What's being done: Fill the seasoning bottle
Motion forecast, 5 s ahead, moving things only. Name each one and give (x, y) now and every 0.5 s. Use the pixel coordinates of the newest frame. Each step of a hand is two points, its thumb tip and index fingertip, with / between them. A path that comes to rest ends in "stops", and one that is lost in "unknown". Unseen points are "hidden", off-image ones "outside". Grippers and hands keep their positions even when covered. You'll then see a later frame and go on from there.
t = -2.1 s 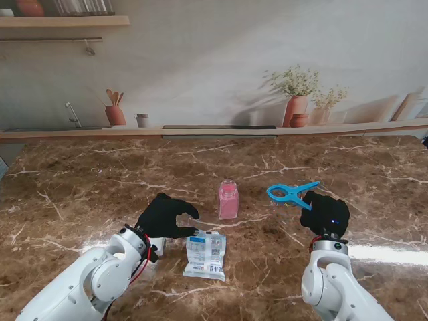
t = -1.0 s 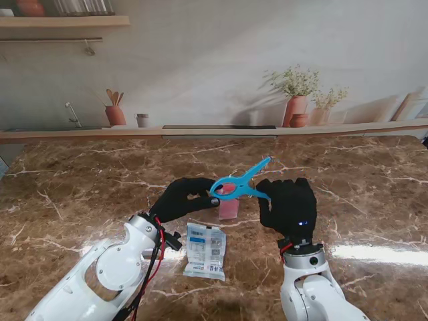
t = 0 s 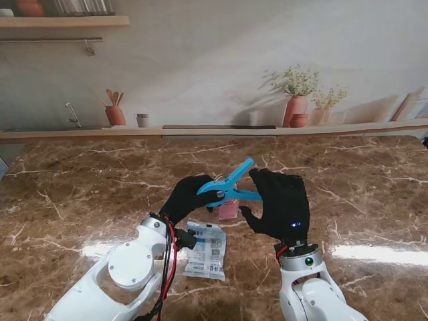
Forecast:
blue plastic clip: (229, 187) (229, 189) (229, 193) (229, 196) (229, 197) (230, 198) (231, 197) (231, 197) (229, 199) (233, 198) (237, 198)
left robot hand: (223, 195)/(217, 187) (224, 194)/(217, 187) (225, 197)/(218, 188) (223, 199)/(218, 190) (223, 201)/(217, 191) (225, 203)/(218, 193) (226, 202)/(219, 192) (226, 201)/(219, 191) (225, 201)/(219, 191) (221, 195)/(223, 188) (211, 188)/(216, 185)
right robot hand: (241, 208)/(252, 171) (233, 220)/(241, 160) (240, 207)/(237, 153) (255, 205)/(241, 160) (252, 200)/(241, 163) (251, 199)/(241, 167) (250, 198)/(242, 167) (249, 199)/(240, 169) (247, 201)/(237, 173) (251, 199)/(244, 176) (256, 200)/(251, 178)

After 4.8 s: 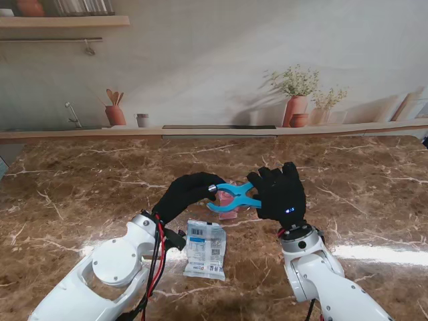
blue plastic clip: (236, 197) (239, 201) (239, 204) (239, 206) (239, 206) stops
white and blue salt bag: (205, 250) (205, 250) (205, 250) (205, 250) (205, 252) (205, 256) (205, 259) (204, 260) (205, 261) stops
left robot hand: (215, 188)/(225, 184) (203, 189)/(200, 187) (200, 202)/(199, 198) (197, 210)/(199, 204) (200, 220)/(200, 210) (203, 235)/(202, 222) (204, 247)/(204, 232) (202, 249)/(205, 236) (203, 253)/(205, 239) (203, 257)/(198, 241) (206, 250)/(198, 237)
right robot hand: (255, 199)/(249, 176) (258, 202)/(253, 181) (258, 205)/(253, 184) (258, 206)/(253, 185) (258, 206)/(253, 185) (258, 206)/(252, 186) (257, 207)/(252, 186) stops

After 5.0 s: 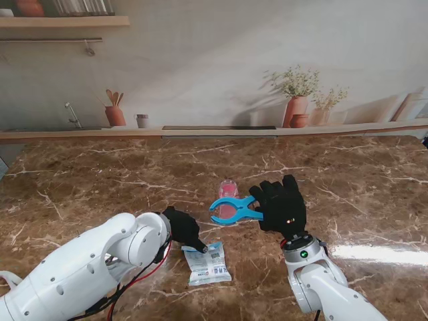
white and blue salt bag: (206, 264) (205, 262) (205, 261) (206, 261) (208, 255) (207, 252) (207, 248) (207, 249) (208, 252) stops
left robot hand: (206, 250)/(198, 237) (203, 255)/(200, 240) (202, 259)/(204, 241) (203, 259)/(207, 242) (209, 247)/(217, 240) (206, 247)/(209, 227) (205, 234)/(200, 216) (199, 219)/(193, 215) (199, 235)/(193, 226) (200, 243)/(195, 230) (201, 246)/(200, 231)

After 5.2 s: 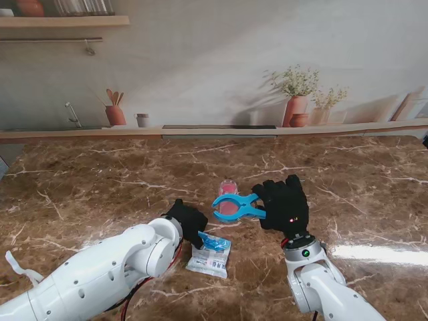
blue plastic clip: (241, 206) (243, 215) (246, 224) (246, 230) (243, 232) (236, 241) (237, 240) (239, 240) stops
left robot hand: (201, 247)/(202, 231) (202, 245)/(203, 232) (202, 243)/(203, 233) (205, 243)/(206, 233) (206, 243)/(207, 233) (207, 243)/(209, 233) (210, 244)/(212, 234) (213, 245)/(216, 235) (213, 246)/(217, 233) (209, 244)/(211, 225) (202, 233)/(201, 207)
right robot hand: (259, 208)/(255, 188) (262, 217)/(257, 197) (265, 226)/(260, 207) (265, 232)/(259, 213) (262, 234)/(255, 215) (257, 241)/(250, 222) (255, 245)/(249, 219) (252, 249)/(248, 216) (249, 242)/(248, 204) (243, 219)/(248, 176) (241, 205)/(242, 157)

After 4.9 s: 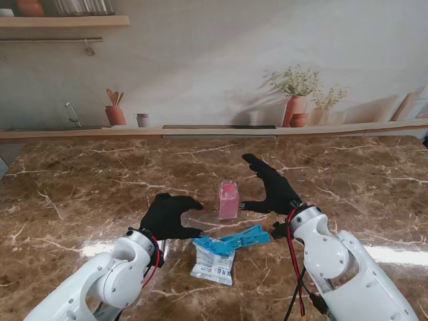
left robot hand: (203, 233)/(203, 208) (197, 229)/(193, 202) (193, 228)/(188, 202) (190, 227)/(184, 201) (189, 227)/(183, 202) (188, 227)/(182, 202) (187, 226)/(181, 201) (185, 225)/(179, 200) stops
right robot hand: (241, 205)/(243, 156) (241, 203)/(237, 160) (238, 205)/(231, 167) (236, 207)/(226, 174) (235, 208)/(221, 177) (233, 210)/(216, 179) (229, 210)/(211, 186) (226, 212)/(210, 196) (225, 213)/(209, 199) stops

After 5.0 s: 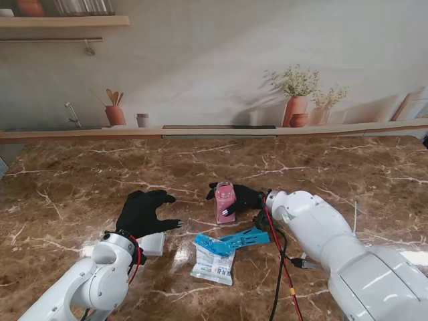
glass bottle of pink seasoning: (225, 203) (225, 202) (240, 195) (246, 183) (248, 178) (249, 179) (251, 187) (251, 187) (249, 186) (246, 187) (244, 188)
left robot hand: (183, 223)/(175, 200) (182, 223)/(175, 199) (181, 218)/(175, 195) (181, 214)/(175, 192) (180, 211)/(173, 189) (178, 212)/(171, 190) (177, 215)/(173, 194) (160, 231)/(168, 204) (157, 247)/(165, 215) (155, 252)/(164, 222) (153, 258)/(163, 225)
right robot hand: (223, 213)/(207, 198) (221, 212)/(207, 199) (232, 205)/(223, 190) (238, 190)/(233, 178) (238, 186)/(236, 172) (237, 193)/(234, 174) (239, 203)/(237, 184) (240, 205)/(239, 185) (239, 206)/(239, 186) (237, 208)/(237, 188) (235, 209)/(236, 189)

